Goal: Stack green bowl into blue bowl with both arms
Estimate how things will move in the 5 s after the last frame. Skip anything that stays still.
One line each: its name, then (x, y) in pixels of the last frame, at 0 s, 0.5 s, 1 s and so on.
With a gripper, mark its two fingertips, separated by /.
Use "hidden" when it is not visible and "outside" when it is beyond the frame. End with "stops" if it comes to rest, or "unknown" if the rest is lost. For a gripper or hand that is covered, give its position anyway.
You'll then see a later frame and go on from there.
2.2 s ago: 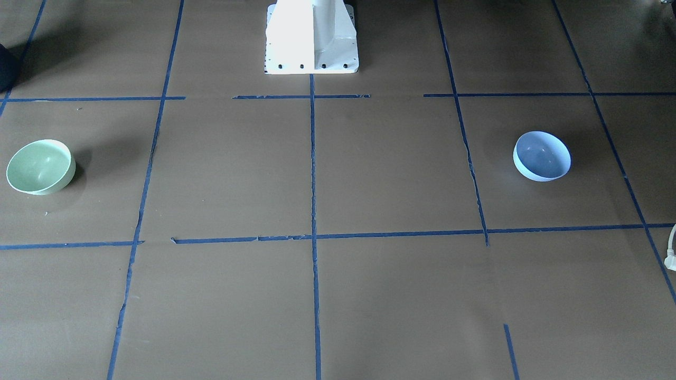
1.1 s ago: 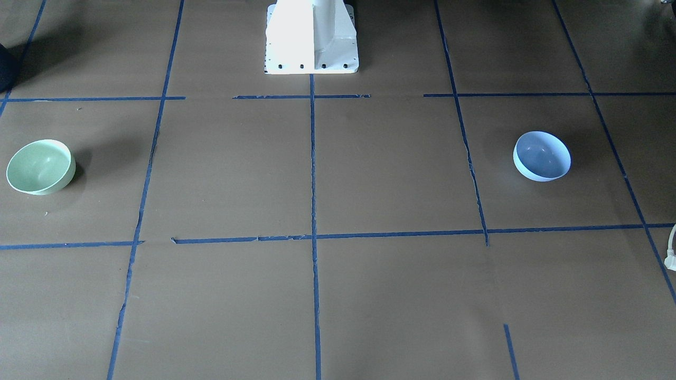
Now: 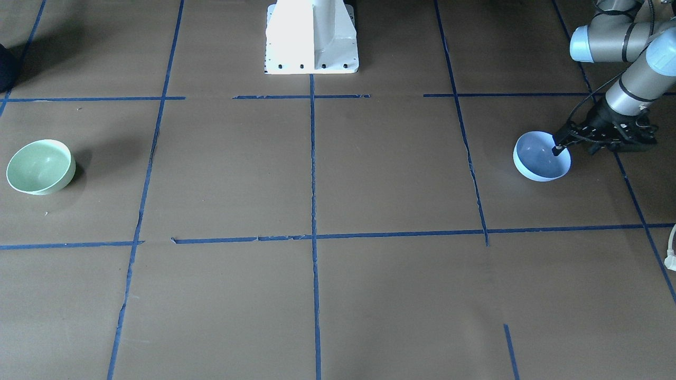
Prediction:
blue bowl: (542, 156) (540, 156) (527, 159) (493, 169) (387, 171) (312, 172) stops
robot's left gripper: (587, 153)/(554, 153) (573, 156)/(548, 157) (548, 157)/(546, 157) (480, 171)/(478, 171) (366, 167)/(364, 167) (336, 165)/(334, 165) (342, 165)/(340, 166) (389, 169)/(358, 169) (555, 191)/(514, 184) outside/(671, 143) outside
robot's right gripper: outside outside outside outside outside outside outside outside outside outside (15, 165)/outside

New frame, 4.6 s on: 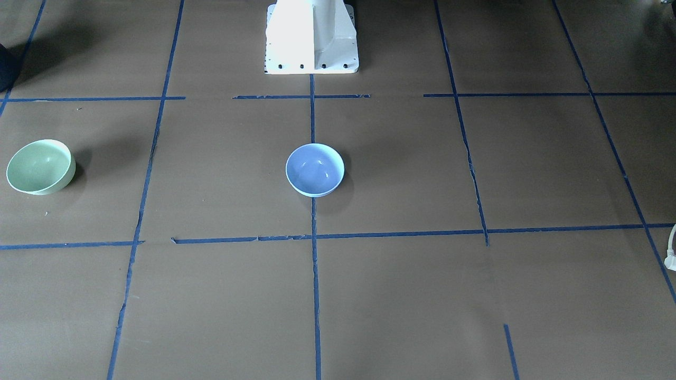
green bowl: (41, 167) (41, 167) (41, 167) (49, 170) (59, 175) (154, 169) (263, 162) (286, 161) (302, 161) (312, 162) (313, 164)
robot's right gripper: outside (20, 166)/outside (49, 174)/(14, 178) (48, 171)/(31, 173) (51, 174)/(50, 175) (123, 185)/(121, 185) (241, 162)/(239, 162) (283, 154)/(281, 153) (289, 154)/(287, 154) (293, 156)/(291, 155) (306, 164)/(283, 159)

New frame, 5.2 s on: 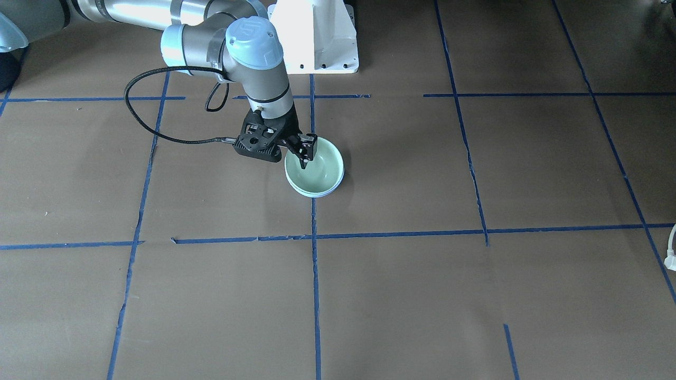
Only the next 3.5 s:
robot's right gripper: (290, 173)/(256, 166) (167, 206)/(124, 207) (20, 192)/outside outside stops

